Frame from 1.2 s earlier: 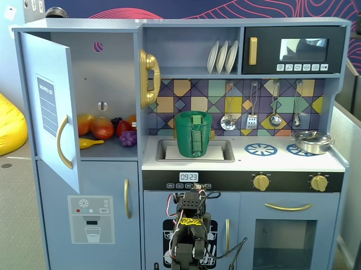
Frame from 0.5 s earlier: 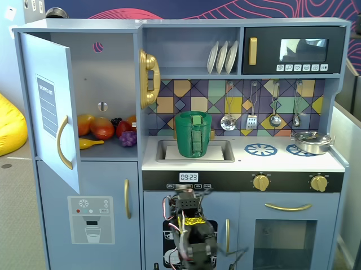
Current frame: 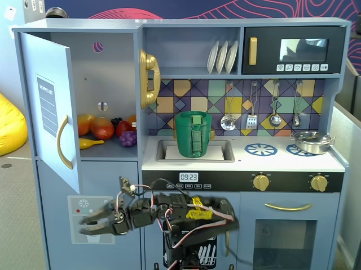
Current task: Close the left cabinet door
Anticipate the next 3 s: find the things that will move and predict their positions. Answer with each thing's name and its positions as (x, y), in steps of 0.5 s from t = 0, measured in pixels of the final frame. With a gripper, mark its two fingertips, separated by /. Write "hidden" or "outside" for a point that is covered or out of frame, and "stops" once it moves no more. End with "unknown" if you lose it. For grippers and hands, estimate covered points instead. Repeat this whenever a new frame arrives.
blue cabinet door with shopping list: (51, 108) (51, 108) (56, 106) (71, 100) (81, 95) stops
black robot gripper: (80, 223)/(79, 232) (46, 203)/(45, 211) (37, 183)/(35, 192) (73, 163)/(69, 170) (120, 166)/(117, 173) (162, 205)/(161, 214) (187, 223)/(187, 232)

